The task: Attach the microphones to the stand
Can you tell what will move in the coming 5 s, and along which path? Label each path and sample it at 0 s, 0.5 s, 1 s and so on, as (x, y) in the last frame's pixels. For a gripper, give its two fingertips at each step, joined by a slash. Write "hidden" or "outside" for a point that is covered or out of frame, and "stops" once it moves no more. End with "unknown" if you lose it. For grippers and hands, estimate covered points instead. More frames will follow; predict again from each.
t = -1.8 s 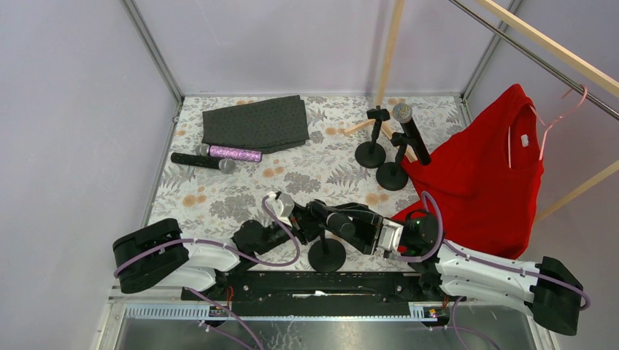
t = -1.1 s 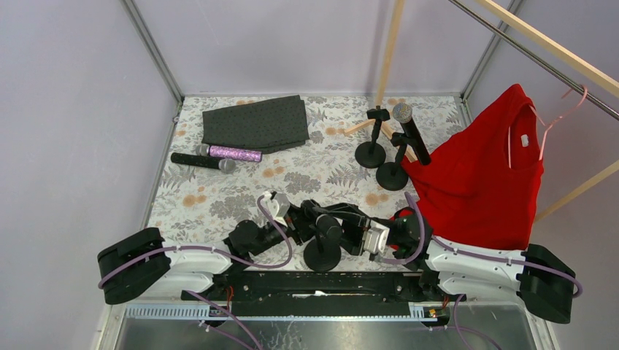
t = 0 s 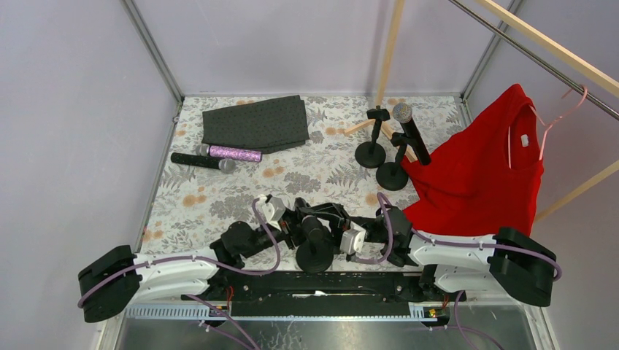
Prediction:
all-black microphone: (309, 220) (305, 220) (308, 223) (310, 226) (308, 216) (319, 193) (348, 171) (375, 163) (388, 157) stops
black microphone stand: (313, 245) (310, 245) (306, 247) (305, 249) (305, 238) (316, 215) (340, 196) (362, 188) (370, 183) stops
robot's left gripper: (319, 219)/(322, 225) (317, 220)/(320, 226) (314, 223)/(318, 229) (318, 228)/(320, 235) (312, 213)/(316, 219) (315, 191)/(321, 196) (349, 171)/(354, 176) (375, 166)/(380, 171) (385, 159)/(389, 164) (387, 156)/(392, 161) (369, 161)/(385, 180)
robot's right gripper: (297, 223)/(299, 210) (294, 223)/(296, 210) (296, 225)/(297, 211) (307, 232)/(308, 207) (325, 231)/(330, 206) (349, 217)/(362, 195) (386, 192)/(406, 174) (396, 199)/(415, 180) (397, 202)/(416, 183) stops

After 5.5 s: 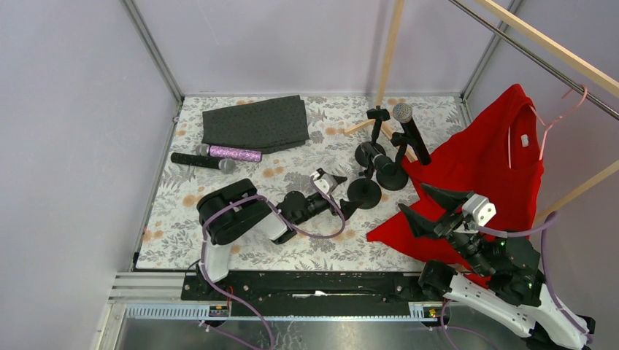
black microphone stand: (372, 141) (372, 141) (372, 141) (372, 141) (372, 141) (367, 142) (348, 149) (326, 168) (309, 190) (302, 198) (300, 200)
robot's left gripper: (348, 178)/(364, 199) (334, 148)/(351, 163) (352, 135)/(366, 149) (365, 124)/(376, 138) (377, 126)/(382, 134) (375, 131)/(378, 135) (355, 135)/(359, 140) (333, 157)/(337, 161) (313, 181)/(317, 186) (305, 189)/(309, 195) (296, 191)/(307, 205)

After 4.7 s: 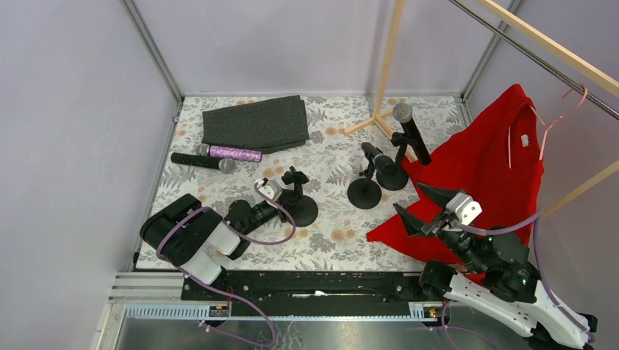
robot's left gripper: (302, 191)/(308, 198) (292, 190)/(304, 204) (263, 176)/(282, 185) (240, 180)/(263, 172) (234, 170)/(258, 155) (213, 176)/(230, 154) (215, 176)/(227, 154) (208, 177)/(216, 155) (209, 175)/(216, 155) (209, 176)/(214, 158) (209, 172)/(211, 162)
robot's right gripper: (393, 202)/(415, 182) (394, 202)/(415, 182) (391, 203)/(413, 183) (392, 203)/(414, 184) (378, 203)/(401, 189) (367, 211)/(394, 200) (361, 216)/(390, 207) stops

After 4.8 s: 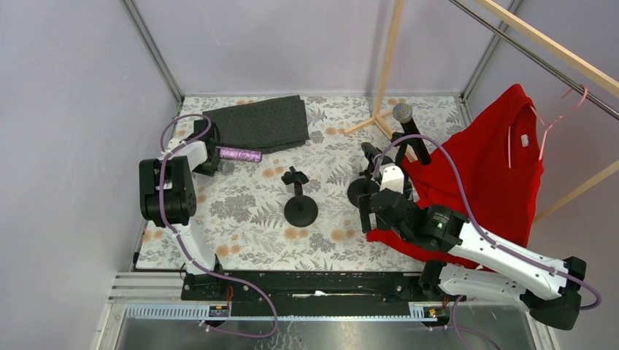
black glitter microphone with silver head: (203, 162) (199, 167) (200, 155) (256, 133) (293, 128) (320, 154) (331, 170) (332, 174) (332, 174) (325, 168) (325, 141)
robot's left gripper: (209, 172)/(212, 160) (207, 181)/(209, 171) (202, 165)/(205, 154) (264, 146)/(273, 143) (282, 128)/(292, 132) (316, 168)/(325, 176) (320, 179)/(328, 187) (321, 182)/(329, 191) (318, 181)/(328, 191) (289, 151)/(308, 179) (240, 131)/(260, 162)
robot's right gripper: (363, 215)/(392, 206) (365, 213)/(395, 205) (370, 208)/(400, 201) (369, 197)/(396, 189) (352, 209)/(371, 178) (349, 190)/(356, 162) (340, 182)/(333, 158) (337, 174)/(328, 155) (334, 168)/(329, 158) (330, 159)/(327, 149) (320, 139)/(329, 123)

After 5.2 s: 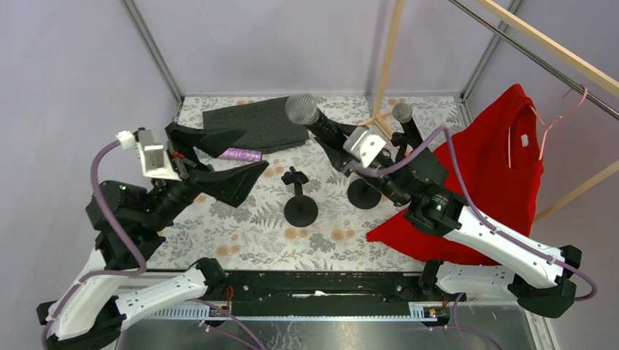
black glitter microphone with silver head: (325, 131) (316, 138) (309, 148) (306, 160) (307, 166) (307, 166) (308, 170) (311, 179) (312, 183) (312, 184) (318, 183)
robot's left gripper: (249, 128)/(270, 159) (282, 117)/(302, 148) (297, 120)/(313, 151) (295, 117)/(310, 149) (295, 118)/(308, 148) (297, 126)/(305, 145) (299, 130)/(308, 148) (310, 139)/(318, 157) (311, 142)/(319, 160) (311, 144)/(318, 163) (303, 140)/(317, 171)
robot's right gripper: (317, 135)/(328, 120) (302, 153)/(311, 139) (297, 169)/(303, 155) (298, 179)/(303, 164) (300, 186)/(304, 170) (300, 187)/(304, 171) (298, 193)/(304, 169) (295, 185)/(302, 162) (295, 182)/(302, 162) (296, 178)/(302, 162) (299, 176)/(305, 161)

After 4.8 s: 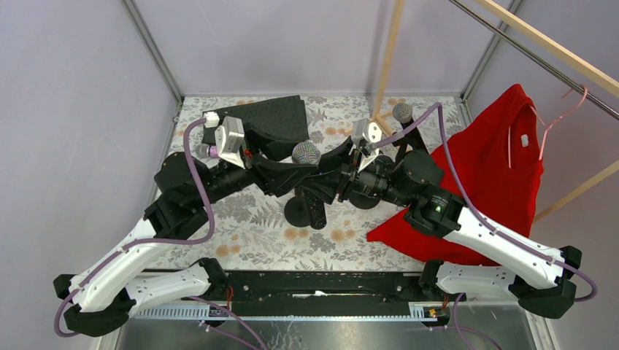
black microphone stand: (300, 200) (300, 200) (300, 200) (300, 200) (300, 200) (300, 200) (300, 200) (300, 201) (303, 205) (307, 217) (307, 223)
black glitter microphone with silver head: (312, 184) (327, 183) (342, 199) (353, 213) (358, 218) stops
robot's left gripper: (310, 145)/(317, 163) (291, 155)/(307, 183) (303, 182)/(315, 214) (299, 156)/(306, 192) (297, 164)/(297, 192) (301, 166)/(300, 185) (302, 169)/(301, 182) (306, 175)/(306, 178) (306, 178)/(306, 181) (307, 189)/(307, 192) (307, 189)/(307, 211)
robot's right gripper: (296, 178)/(302, 163) (312, 175)/(320, 161) (322, 192)/(329, 177) (337, 213)/(342, 197) (341, 216)/(346, 200) (342, 217)/(347, 202) (344, 218)/(348, 202) (344, 216)/(349, 201) (344, 217)/(349, 201) stops

